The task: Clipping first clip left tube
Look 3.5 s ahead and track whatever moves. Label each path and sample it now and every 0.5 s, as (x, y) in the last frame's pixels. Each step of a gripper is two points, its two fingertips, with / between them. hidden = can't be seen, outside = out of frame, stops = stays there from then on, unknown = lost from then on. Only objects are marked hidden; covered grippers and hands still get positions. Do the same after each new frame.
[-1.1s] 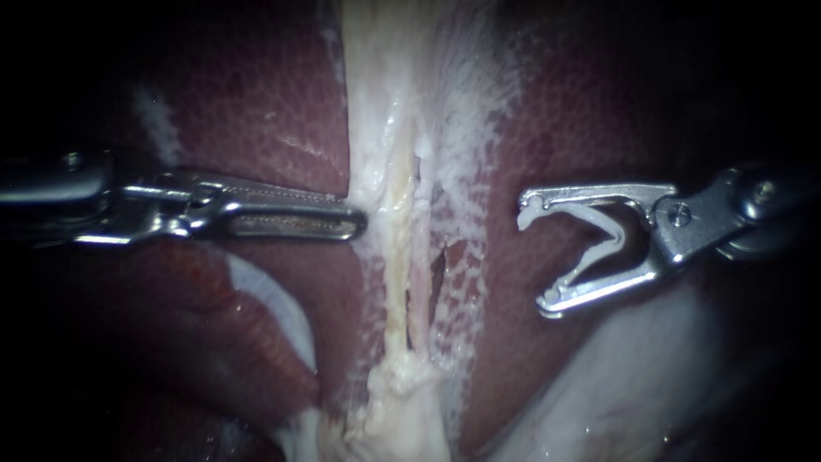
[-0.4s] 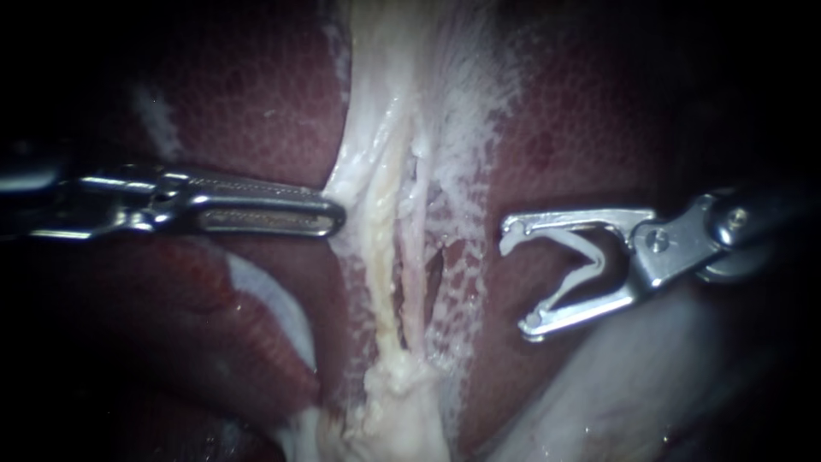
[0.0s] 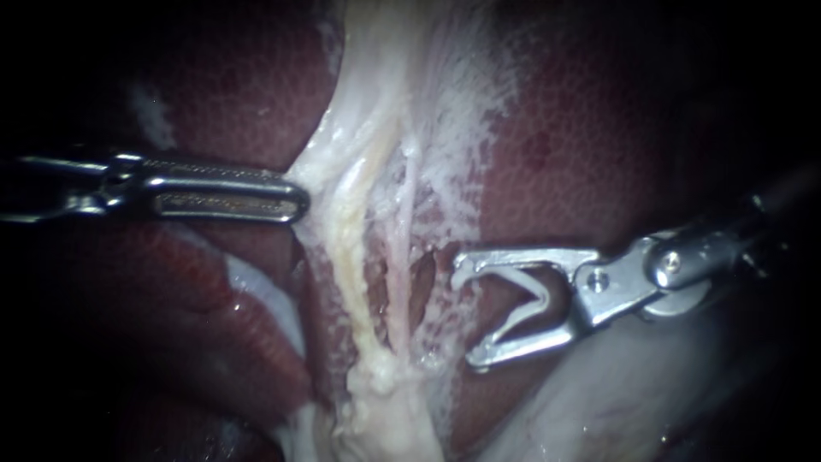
white surgical clip: (508, 305) (453, 323) (421, 340) (406, 355) (386, 367) (362, 368) (365, 365) (367, 363)
right gripper: (454, 259)/(470, 367) (408, 281)/(418, 379) (375, 303)/(384, 393) (363, 317)/(370, 407) (346, 332)/(353, 420) (320, 342)/(331, 414) (322, 356)/(327, 394) (323, 364)/(325, 382)

